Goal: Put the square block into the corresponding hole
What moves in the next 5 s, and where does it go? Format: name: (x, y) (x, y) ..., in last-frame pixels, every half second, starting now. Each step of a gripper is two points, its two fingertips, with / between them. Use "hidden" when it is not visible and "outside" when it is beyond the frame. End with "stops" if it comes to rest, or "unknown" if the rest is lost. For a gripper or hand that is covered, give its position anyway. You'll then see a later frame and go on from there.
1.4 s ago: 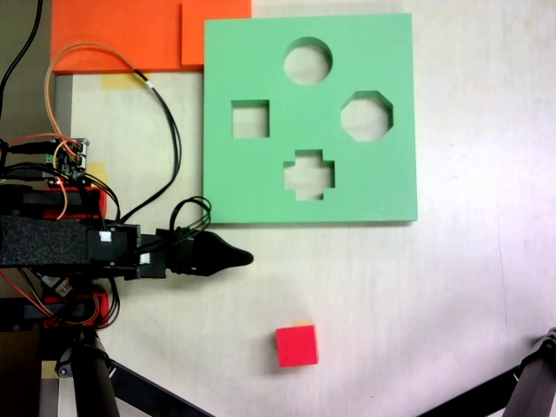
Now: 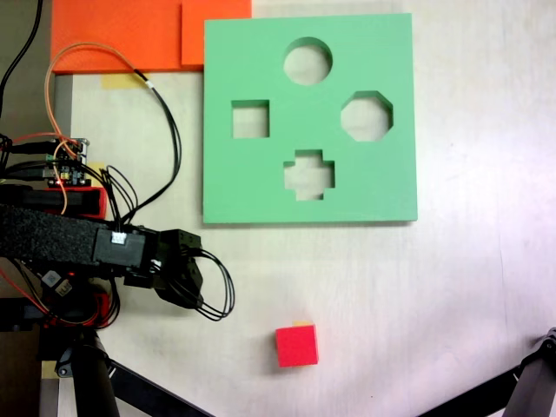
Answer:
red square block: (297, 346) (297, 346) (297, 346) (297, 346) hidden (289, 322) (263, 227) (246, 124) (249, 105) (252, 107) (245, 115)
black robot gripper: (188, 263)/(185, 275) (214, 284)/(212, 298) (262, 309)/(258, 370) (292, 322)/(289, 399) (297, 318)/(295, 366) (294, 308)/(292, 345) (257, 205)/(248, 240) (243, 104)/(238, 139) (247, 85)/(244, 121) (250, 87)/(248, 124) (244, 95)/(241, 131)

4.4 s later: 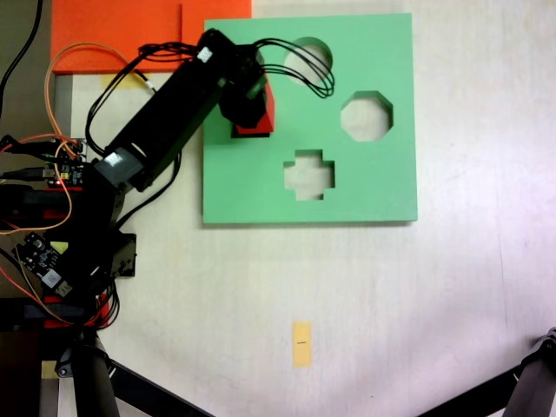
red square block: (254, 105) (245, 116) stops
black robot gripper: (252, 85)/(249, 122) (243, 96)/(241, 131) (247, 90)/(244, 129) (246, 88)/(242, 138) (245, 86)/(241, 147) (243, 84)/(239, 150) (230, 94)/(251, 168) (247, 204)/(271, 253) (257, 260)/(264, 268) (251, 253)/(254, 254) (250, 253)/(253, 254)

